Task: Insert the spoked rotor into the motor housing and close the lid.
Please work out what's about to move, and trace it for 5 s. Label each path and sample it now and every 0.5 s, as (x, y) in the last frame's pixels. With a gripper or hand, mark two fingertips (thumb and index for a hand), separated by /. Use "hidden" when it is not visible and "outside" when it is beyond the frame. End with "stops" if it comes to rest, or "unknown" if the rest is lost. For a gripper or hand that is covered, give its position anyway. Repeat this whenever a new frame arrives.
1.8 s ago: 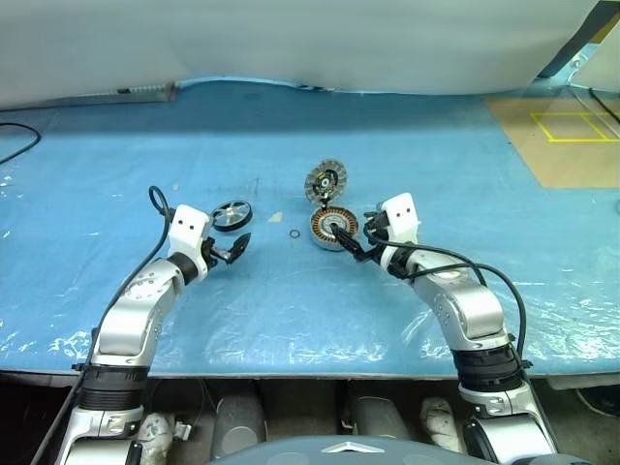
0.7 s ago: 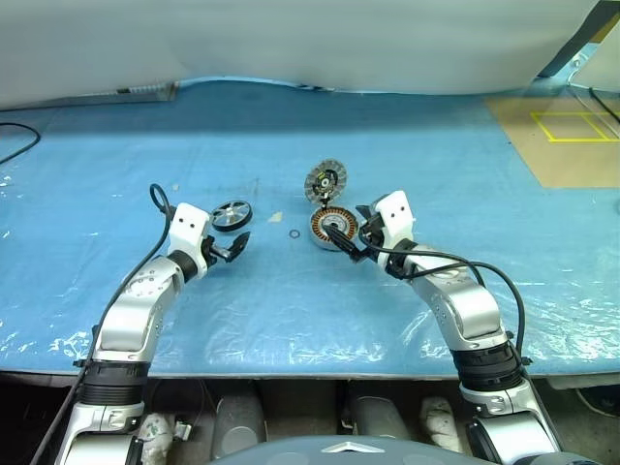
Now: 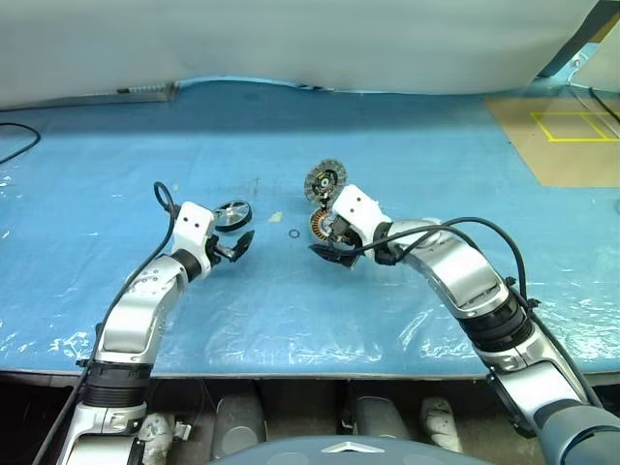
motor housing with copper coils: (333, 228) (333, 228) (334, 225) (337, 233) (340, 244) (340, 247) (340, 247) (342, 238) (342, 220) (342, 213) (342, 214)
round lid with circuit board: (325, 181) (325, 181) (332, 179) (347, 186) (356, 198) (357, 201) (356, 201) (352, 191) (353, 176) (354, 170) (353, 170)
left gripper: (254, 231)/(219, 212) (255, 233)/(219, 214) (257, 232)/(221, 214) (259, 233)/(222, 215) (260, 234)/(224, 217) (264, 237)/(228, 218) (275, 243)/(242, 222) (281, 248)/(250, 227) (280, 249)/(249, 229) (283, 250)/(253, 229) (286, 252)/(256, 229)
right gripper: (309, 246)/(332, 216) (314, 253)/(332, 221) (321, 246)/(337, 214) (322, 245)/(337, 212) (316, 255)/(331, 220) (307, 256)/(328, 222) (310, 257)/(336, 227) (313, 255)/(341, 227) (314, 255)/(340, 225) (319, 242)/(339, 211) (325, 232)/(339, 199)
human hand: outside outside outside outside outside outside (371, 244)/(364, 228) (422, 270)/(416, 261) (548, 339)/(546, 350) outside outside

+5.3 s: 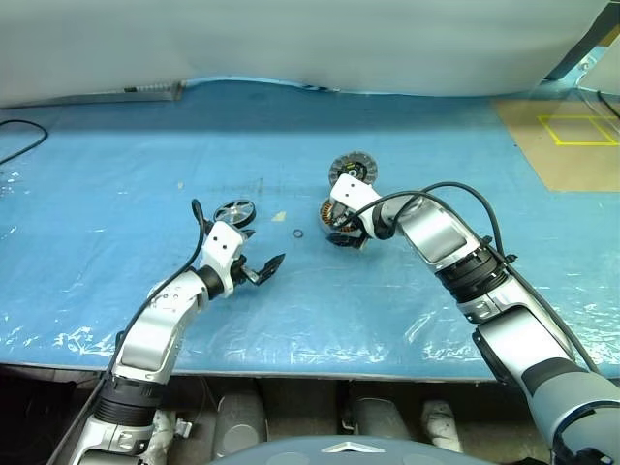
motor housing with copper coils: (342, 216) (342, 216) (342, 216) (337, 227) (329, 243) (326, 252) stops
round lid with circuit board: (353, 171) (353, 171) (353, 171) (346, 182) (338, 198) (335, 205) stops
left gripper: (285, 254)/(256, 231) (284, 255)/(253, 232) (283, 255)/(253, 232) (283, 264)/(254, 240) (285, 276)/(257, 249) (286, 282)/(259, 253) (283, 276)/(257, 250) (281, 245)/(256, 225) (298, 239)/(283, 224) (304, 236)/(298, 229) (292, 240)/(286, 232)
right gripper: (326, 236)/(340, 201) (326, 238)/(340, 203) (326, 241)/(339, 206) (320, 248)/(333, 214) (314, 261)/(327, 226) (302, 270)/(319, 232) (296, 263)/(320, 230) (317, 268)/(343, 238) (321, 271)/(345, 241) (324, 275)/(348, 244) (329, 273)/(352, 242)

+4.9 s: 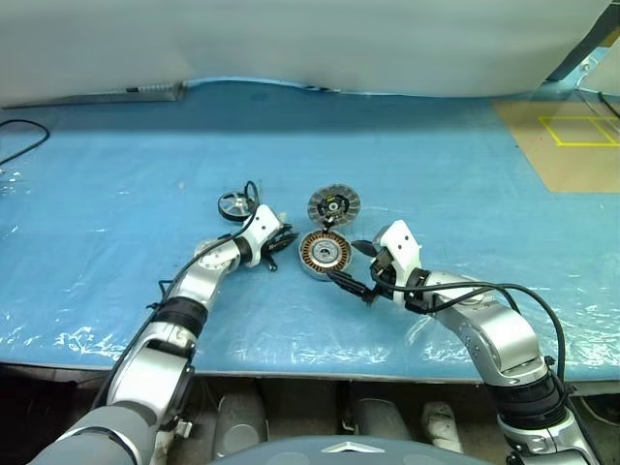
small dark washer: (294, 232) (296, 241) (326, 238) (328, 249) stops
left gripper: (297, 234)/(292, 227) (299, 245)/(294, 236) (326, 243)/(325, 233) (334, 254)/(329, 239) (334, 257)/(325, 234) (305, 244)/(300, 238) (292, 248)/(289, 245) (287, 255)/(284, 252) (289, 258)/(286, 255) (288, 259)/(285, 256) (270, 234)/(267, 231)
right gripper: (327, 272)/(351, 242) (333, 277)/(357, 244) (336, 283)/(361, 252) (337, 284)/(364, 255) (338, 281)/(363, 253) (336, 259)/(358, 233) (326, 253)/(338, 237) (323, 253)/(327, 245) (323, 253)/(326, 247) (322, 252)/(325, 247) (320, 246)/(323, 241)

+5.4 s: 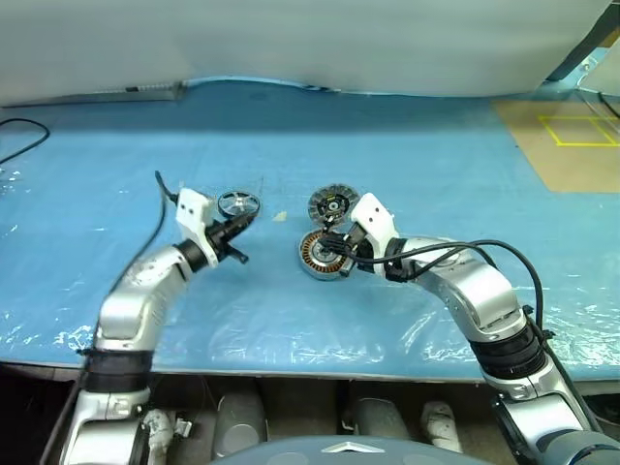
spoked rotor: (238, 205) (238, 205) (238, 205) (241, 206) (239, 207) (233, 204) (231, 204) (248, 232) (265, 259) (276, 268) (273, 265)
left gripper: (256, 214)/(252, 211) (230, 199)/(222, 193) (234, 197)/(222, 186) (238, 208)/(228, 194) (239, 214)/(231, 199) (232, 212)/(225, 200) (225, 210)/(222, 202) (240, 238)/(237, 221) (255, 265)/(253, 239) (252, 262)/(249, 232) (279, 261)/(274, 232)
right gripper: (319, 241)/(322, 236) (324, 249)/(327, 244) (325, 253)/(328, 249) stops

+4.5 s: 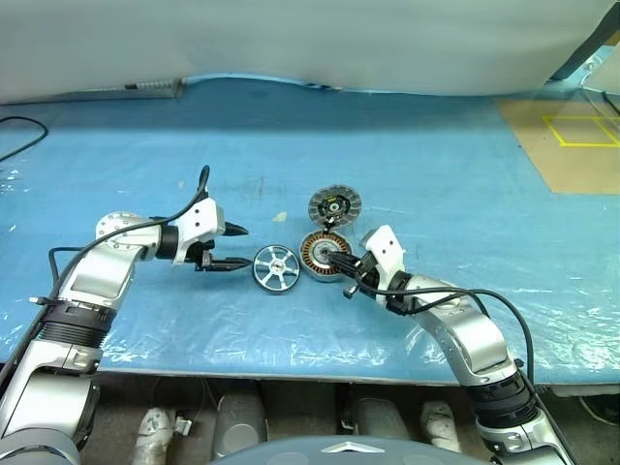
spoked rotor: (276, 268) (273, 265) (273, 265) (274, 265) (275, 265) (275, 264) (275, 263) (275, 263) (281, 257) (306, 245) (324, 243)
left gripper: (252, 262)/(249, 232) (279, 261)/(274, 232) (275, 272)/(272, 241) (270, 265)/(273, 236) (265, 258)/(274, 232) (268, 262)/(277, 237) (270, 264)/(278, 244) (271, 266)/(279, 251) (276, 261)/(284, 246) (302, 249)/(309, 235) (320, 247)/(326, 233)
right gripper: (327, 256)/(330, 252) (326, 255)/(329, 251) (327, 257)/(330, 253) (326, 255)/(329, 251) (325, 254)/(328, 249) (325, 254)/(328, 250) (325, 254)/(328, 250) (325, 255)/(328, 251) (331, 257)/(334, 253) (348, 265)/(351, 262) (358, 274)/(361, 271)

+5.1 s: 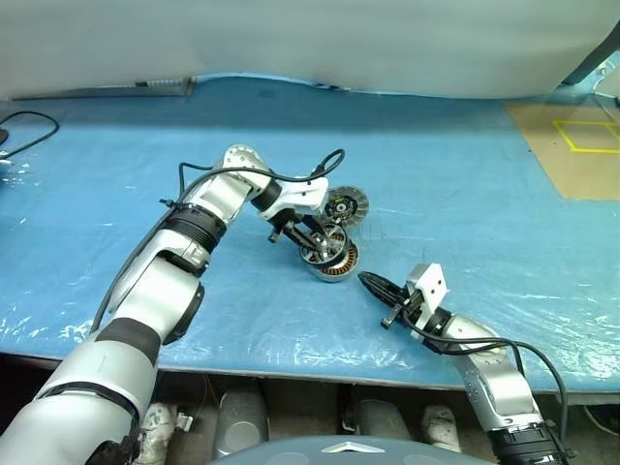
motor housing with copper coils: (331, 256) (330, 255) (328, 254) (328, 256) (326, 257) (322, 256) stops
round lid with circuit board: (341, 206) (338, 205) (334, 204) (338, 207) (338, 208) (333, 209) (330, 215) (318, 251) stops
left gripper: (321, 250)/(327, 235) (323, 253)/(330, 238) (321, 251)/(327, 237) (323, 253)/(327, 238) (317, 266)/(318, 260) (292, 282)/(290, 278) (289, 261)/(286, 258) (288, 245)/(286, 241) (283, 228)/(280, 224) (280, 233)/(277, 229) (276, 239)/(274, 235)
right gripper: (357, 275)/(360, 272) (356, 275)/(359, 272) (357, 271)/(359, 268) (361, 264)/(364, 261) (371, 238)/(374, 235) (368, 201)/(370, 197) (331, 202)/(333, 199) (312, 242)/(315, 238) (316, 235)/(327, 222) (309, 243)/(324, 225) (303, 250)/(321, 228)

